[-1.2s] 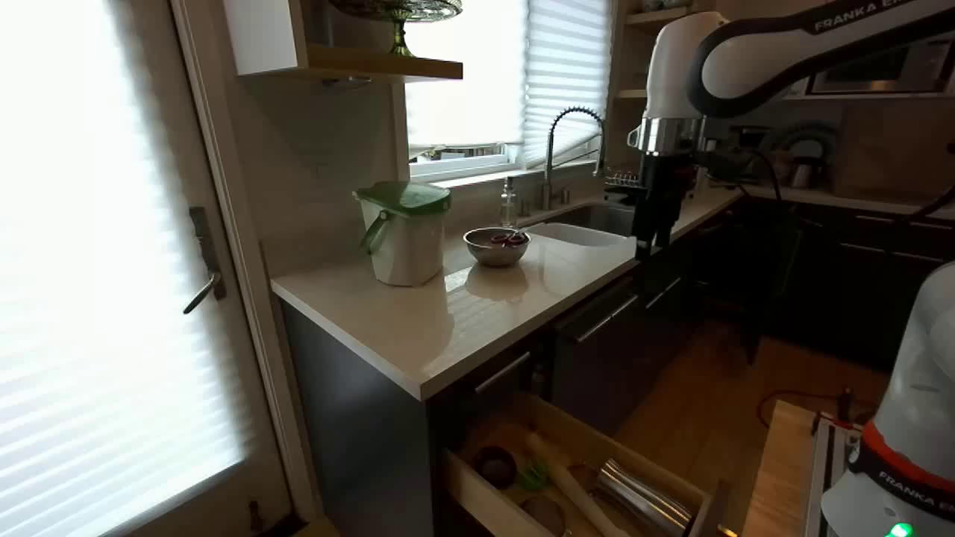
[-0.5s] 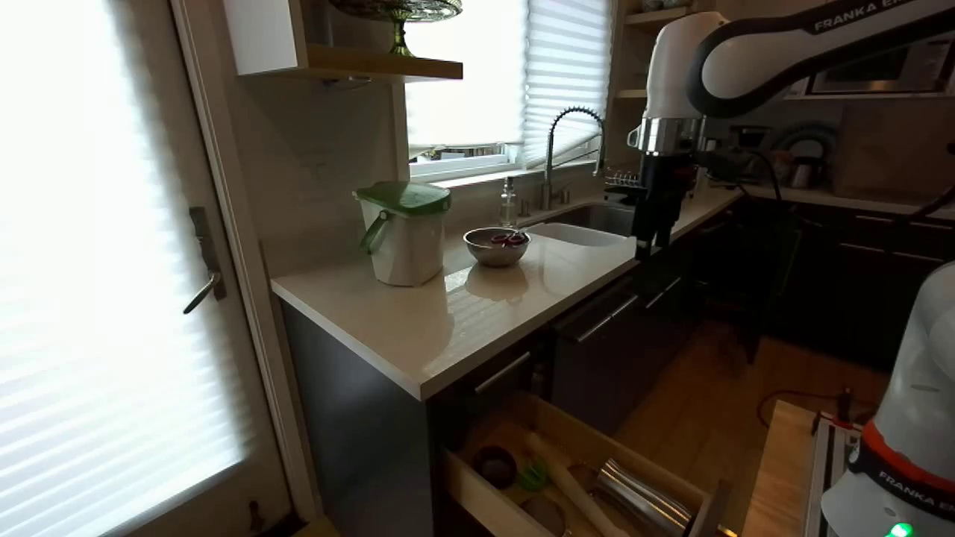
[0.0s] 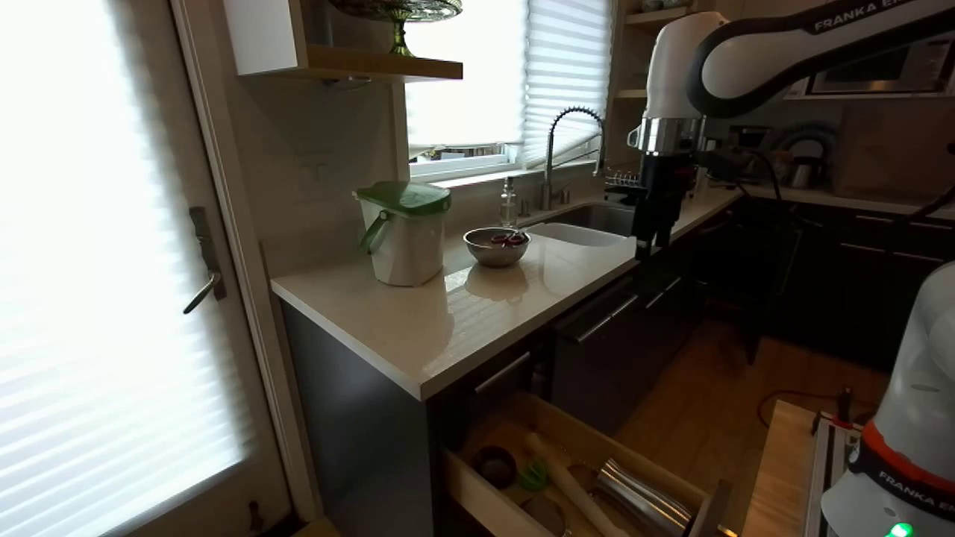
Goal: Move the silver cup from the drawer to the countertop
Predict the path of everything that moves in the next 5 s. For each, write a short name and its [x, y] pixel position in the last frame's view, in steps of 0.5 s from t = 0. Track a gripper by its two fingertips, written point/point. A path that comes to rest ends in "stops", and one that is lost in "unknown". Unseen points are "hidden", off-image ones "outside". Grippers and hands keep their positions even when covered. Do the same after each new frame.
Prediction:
gripper: [661, 247]/[643, 260] [661, 247]/[643, 260] [661, 247]/[643, 260] [661, 247]/[643, 261] [669, 311]/[665, 334] [676, 385]/[683, 414] [629, 385]/[637, 410] [581, 433]/[595, 451] [576, 437]/[590, 459] [594, 446]/[608, 472] [598, 462]/[613, 488]

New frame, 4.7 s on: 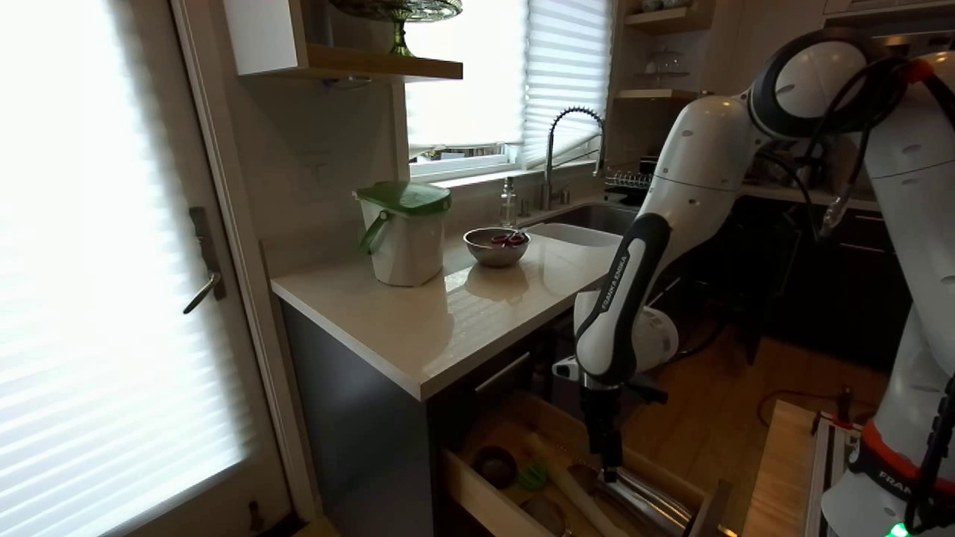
silver cup: [643, 498] [643, 498] [640, 495] [638, 491] [622, 469] [573, 398] [543, 345] [516, 277] [489, 261] [465, 273] [455, 280]
gripper: [595, 452]/[610, 478] [608, 474]/[624, 499] [621, 485]/[630, 491] [630, 477]/[631, 478] [619, 455]/[621, 456] [574, 386]/[576, 387] [557, 338]/[559, 339] [524, 256]/[525, 258] [488, 244]/[488, 246] [458, 259]/[458, 260] [452, 262]/[449, 264]

